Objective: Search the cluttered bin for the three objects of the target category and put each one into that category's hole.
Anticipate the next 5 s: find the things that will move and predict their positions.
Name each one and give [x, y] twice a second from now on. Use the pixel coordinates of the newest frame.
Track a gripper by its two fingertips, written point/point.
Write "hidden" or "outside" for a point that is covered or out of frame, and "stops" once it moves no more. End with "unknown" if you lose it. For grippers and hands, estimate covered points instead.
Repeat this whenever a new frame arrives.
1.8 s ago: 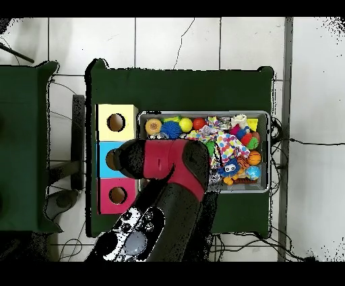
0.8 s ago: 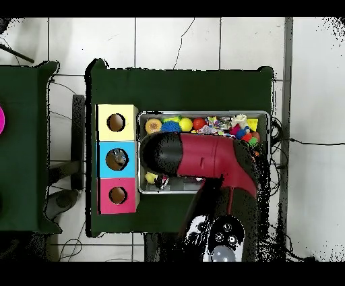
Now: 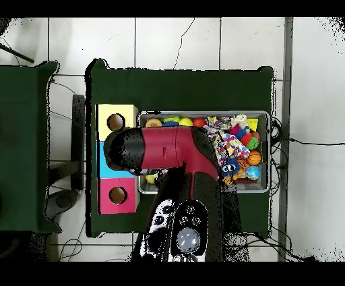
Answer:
gripper: [170, 150]/[171, 151] [164, 150]/[164, 151] [159, 149]/[160, 149] [148, 145]/[149, 146] [139, 143]/[140, 143] [134, 140]/[135, 141] [128, 144]/[129, 144] [125, 145]/[126, 145] [121, 144]/[122, 144] [119, 142]/[120, 142] [117, 137]/[118, 137]

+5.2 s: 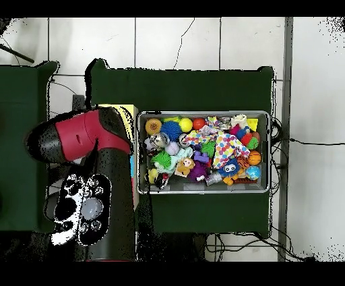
gripper: [116, 136]/[117, 136] [117, 138]/[117, 138] [119, 142]/[120, 143] [117, 143]/[123, 145] [116, 143]/[127, 145] [115, 140]/[126, 143] [123, 132]/[134, 136] [136, 134]/[146, 138] [133, 136]/[143, 141] [140, 134]/[150, 139] [150, 131]/[160, 137]

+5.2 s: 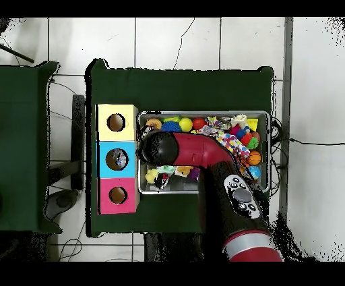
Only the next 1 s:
gripper: [150, 132]/[160, 137] [144, 135]/[154, 140] [147, 143]/[157, 148]

